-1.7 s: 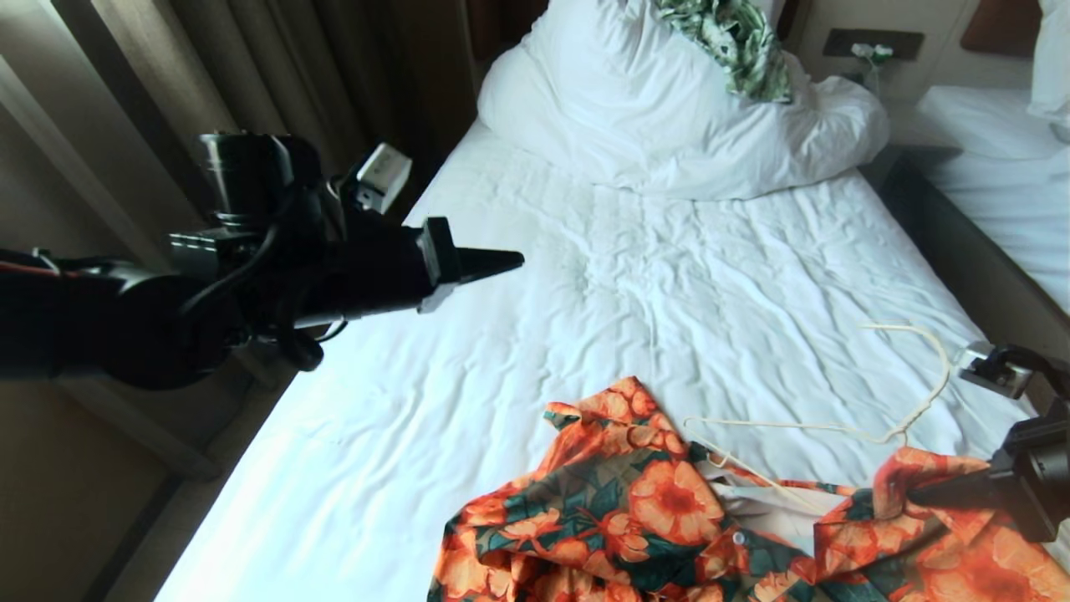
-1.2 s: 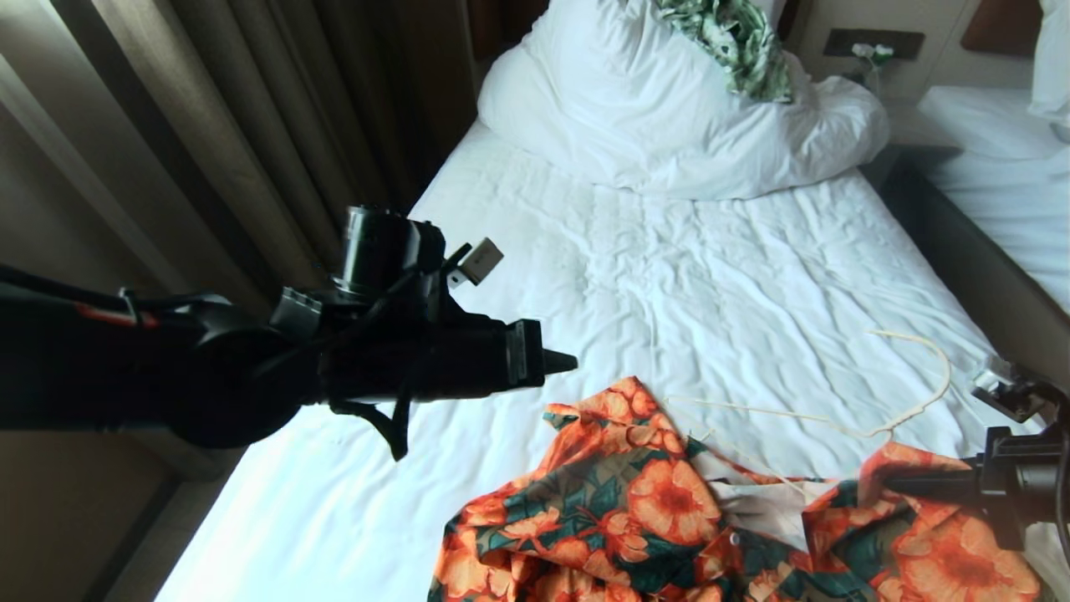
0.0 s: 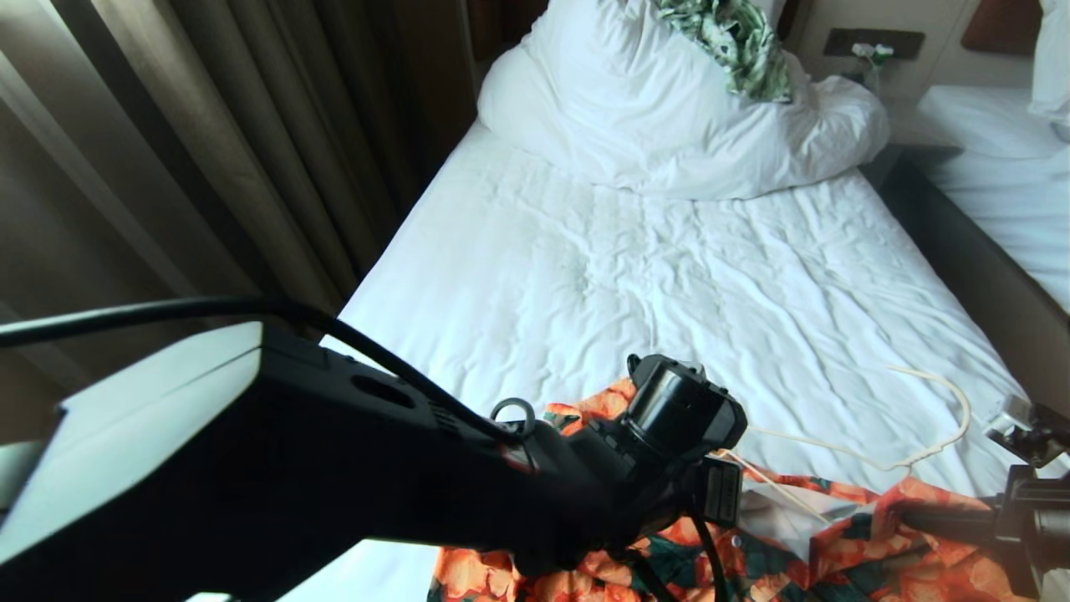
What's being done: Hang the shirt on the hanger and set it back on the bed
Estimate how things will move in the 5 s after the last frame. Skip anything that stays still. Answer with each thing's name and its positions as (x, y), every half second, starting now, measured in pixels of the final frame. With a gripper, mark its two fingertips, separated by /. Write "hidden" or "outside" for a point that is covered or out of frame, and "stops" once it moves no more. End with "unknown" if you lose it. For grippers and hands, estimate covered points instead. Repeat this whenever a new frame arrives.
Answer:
orange floral shirt: (722, 542) (724, 542) (725, 542) (726, 541) (726, 538) (724, 531) (721, 520) (716, 512) (710, 506) (703, 500) (705, 495)
cream wire hanger: (859, 482) (859, 481) (859, 480) (858, 478) (857, 469) (851, 446) (843, 415) (836, 400) (829, 404) (822, 407) (803, 397)
robot's left gripper: (698, 468)/(711, 472) (661, 460)/(720, 481) (649, 453)/(721, 479) (654, 456)/(697, 473) (672, 453)/(673, 454) (668, 407)/(669, 407) (632, 407)/(634, 407) (589, 364)/(590, 364) (571, 337)/(572, 337) (585, 318)/(587, 318) (629, 318)/(630, 318)
robot's right gripper: (905, 516)/(907, 513) (903, 511)/(904, 508) (901, 509)/(903, 506) (901, 507)/(903, 504) (902, 499)/(903, 496) (890, 459)/(891, 456) (876, 413)/(876, 410) (866, 436)/(866, 433) (867, 440)/(867, 436) (852, 440)/(852, 436) (827, 431)/(826, 427)

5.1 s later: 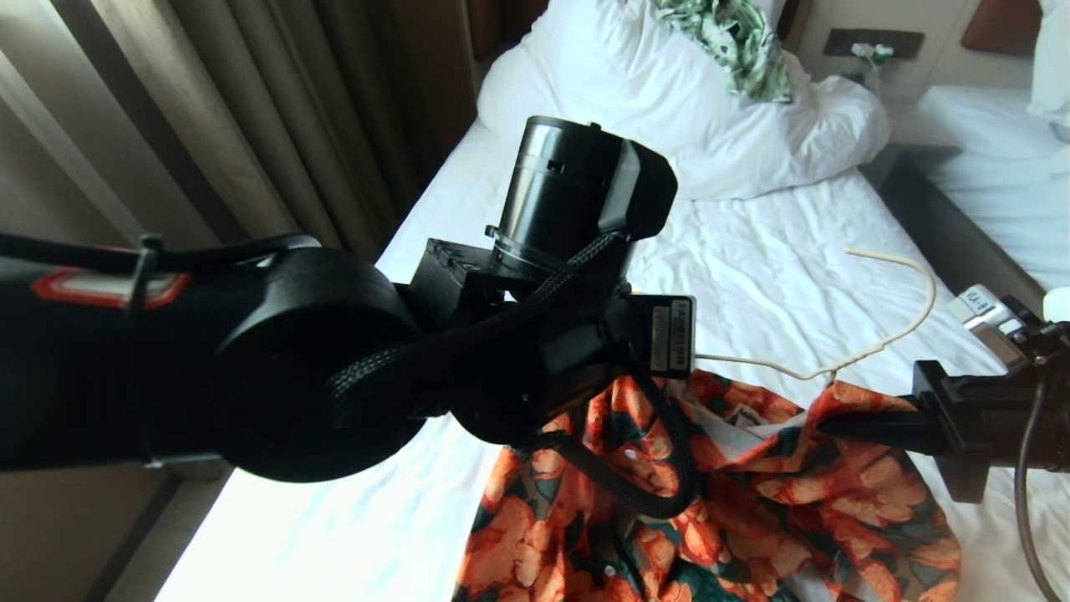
orange floral shirt: (706, 493) (702, 478) (710, 477) (719, 477) (727, 477) (732, 483) (737, 490) (736, 494) (722, 494) (702, 490) (682, 488)
cream wire hanger: (796, 393) (739, 335) (744, 327) (752, 322) (761, 318) (760, 334) (754, 348) (741, 354) (732, 363) (713, 369) (685, 371)
robot's left gripper: (646, 317)/(648, 317) (754, 309)/(757, 309) (801, 280)/(804, 280) (800, 292)/(802, 292) (808, 346)/(811, 347) (795, 358)/(797, 358) (785, 379)/(876, 411) (707, 432)/(833, 492) (645, 430)/(664, 438) (608, 409)/(611, 410) (599, 370)/(601, 371)
robot's right gripper: (812, 421)/(812, 417) (773, 375)/(772, 372) (793, 344)/(792, 341) (794, 347)/(793, 344) (790, 352)/(789, 348) (779, 359)/(778, 356) (775, 358)/(775, 356) (766, 362)/(765, 359) (753, 374)/(752, 371) (736, 369)/(735, 365) (706, 380)/(705, 376)

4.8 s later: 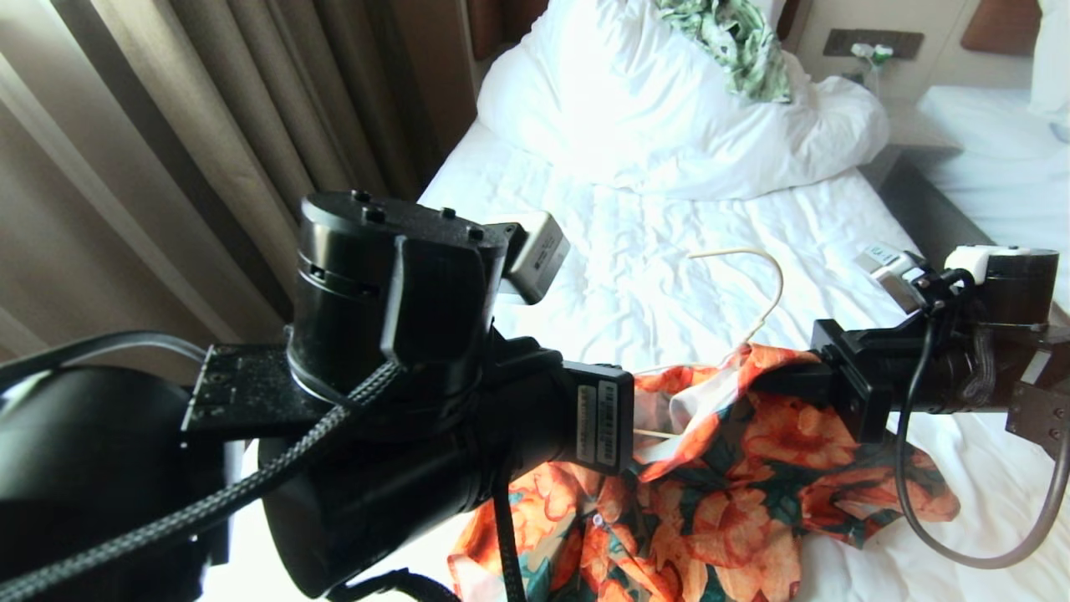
orange floral shirt: (690, 488) (670, 487) (658, 486) (659, 485) (659, 484) (659, 483) (665, 482) (671, 481) (678, 480) (682, 482) (687, 484)
cream wire hanger: (702, 373) (658, 368) (630, 361) (627, 351) (628, 349) (629, 348) (637, 346) (646, 344) (654, 343) (660, 348) (666, 353)
robot's left gripper: (610, 373)/(612, 373) (584, 346)/(591, 347) (559, 304)/(634, 318) (575, 317)/(679, 342) (578, 301)/(692, 334) (572, 292)/(690, 326) (588, 276)/(708, 306) (636, 270)/(690, 281) (665, 276)/(672, 278) (660, 273)/(667, 275) (665, 261)/(672, 263)
robot's right gripper: (728, 377)/(727, 374) (671, 374)/(671, 371) (657, 371)/(656, 368) (656, 354)/(656, 352) (655, 353)/(655, 351) (653, 357)/(652, 355) (654, 352)/(654, 350) (656, 350)/(656, 347) (658, 351)/(657, 348) (674, 367)/(671, 340) (745, 388)/(734, 340)

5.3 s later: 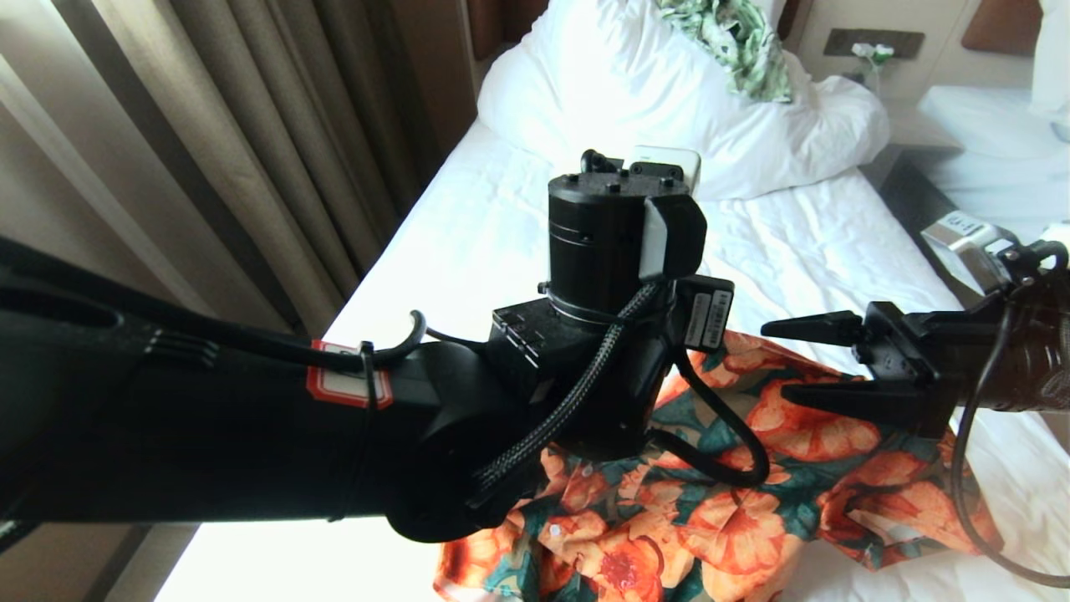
orange floral shirt: (690, 483) (689, 474) (689, 469) (689, 465) (684, 458) (675, 448) (666, 439) (661, 428) (646, 400) (631, 384) (626, 373)
cream wire hanger: (672, 355) (673, 347) (676, 340) (671, 333) (668, 320) (665, 302) (663, 285) (660, 267) (651, 240) (633, 220) (622, 206)
robot's left gripper: (667, 264)/(674, 266) (664, 257)/(671, 259) (666, 249)/(674, 250) (664, 242)/(672, 244) (664, 241)/(671, 242) (657, 220)/(664, 221) (648, 187)/(656, 188) (647, 159)/(654, 160) (638, 124)/(646, 126) (615, 114)/(622, 115) (605, 101)/(613, 102)
robot's right gripper: (777, 391)/(761, 329) (845, 344)/(833, 292) (862, 230)/(861, 230) (847, 231)/(847, 231) (847, 247)/(847, 247) (848, 248)/(847, 248) (853, 246)/(853, 245) (863, 235)/(863, 235) (877, 219)/(877, 219) (931, 196)/(929, 208) (918, 299)/(931, 284)

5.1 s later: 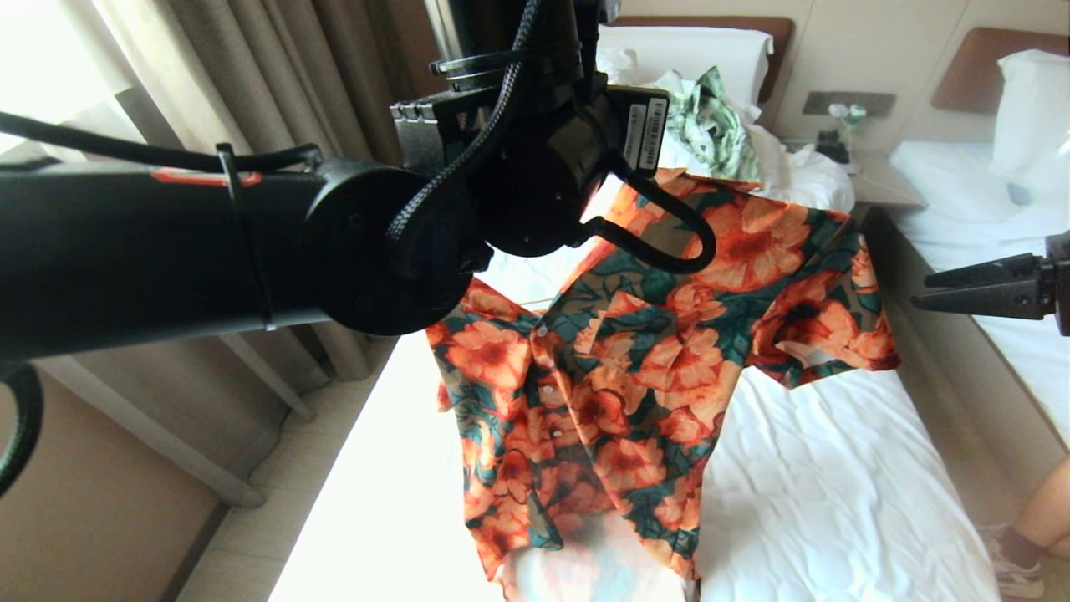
orange floral shirt: (625, 371) (624, 370) (624, 370) (628, 369) (636, 368) (643, 366) (647, 364) (649, 363) (652, 363) (658, 366) (648, 371)
cream wire hanger: (620, 204) (620, 202) (620, 201) (615, 197) (610, 189) (608, 181) (612, 177) (614, 174) (618, 173) (631, 179) (641, 190)
robot's left gripper: (604, 101)/(611, 103) (602, 99)/(609, 101) (603, 100)/(610, 101) (592, 94)/(600, 95) (583, 78)/(590, 79) (583, 68)/(591, 69) (582, 59)/(590, 60) (584, 56)/(592, 57) (585, 55)/(593, 56) (603, 55)/(611, 56) (619, 75)/(627, 76)
robot's right gripper: (909, 302)/(924, 281) (832, 293)/(850, 256) (781, 303)/(789, 277) (810, 305)/(810, 304) (830, 330)/(831, 329) (846, 348)/(846, 347) (853, 370)/(853, 369) (864, 383)/(864, 382) (866, 380)/(866, 379) (888, 372)/(891, 365) (896, 362)/(911, 337)

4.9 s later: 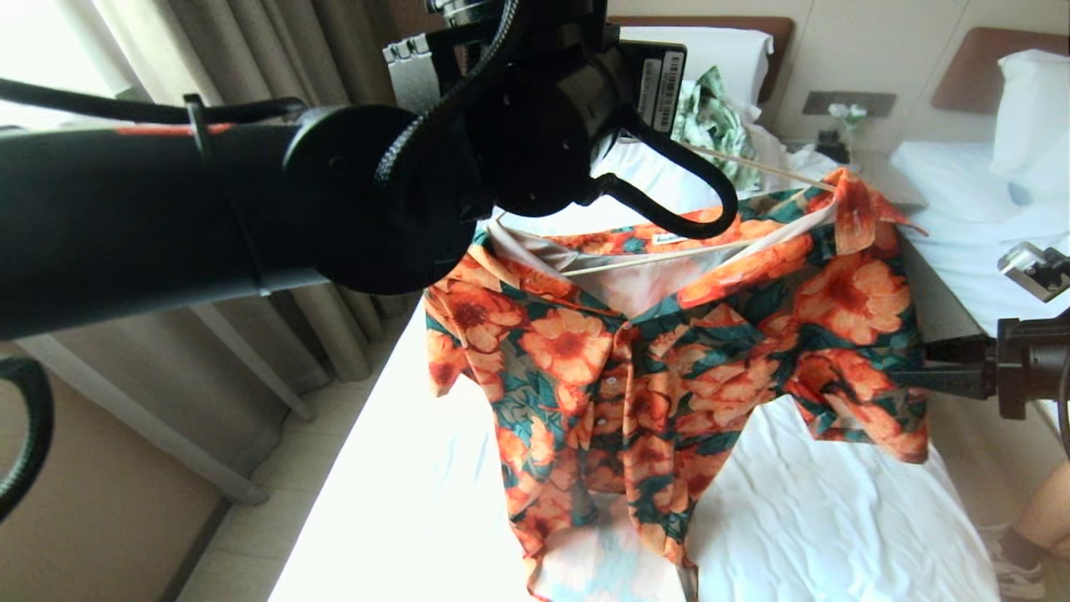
orange floral shirt: (650, 370) (640, 373) (619, 367) (602, 345) (592, 324) (584, 307) (581, 297) (580, 292) stops
cream wire hanger: (642, 189) (638, 194) (624, 182) (601, 151) (587, 128) (577, 111) (570, 101) (569, 97) stops
robot's left gripper: (614, 66)/(622, 68) (622, 81)/(629, 83) (603, 47)/(611, 49) (575, 5)/(584, 7) outside outside outside outside outside outside outside
robot's right gripper: (887, 375)/(899, 352) (946, 278)/(958, 260) (979, 155)/(979, 155) (996, 150)/(996, 151) (1010, 146)/(1009, 147) (1023, 135)/(1022, 136) (1022, 146)/(1022, 147) (1004, 165)/(1004, 166) (989, 174)/(989, 175) (910, 199)/(918, 207) (826, 222)/(849, 207)

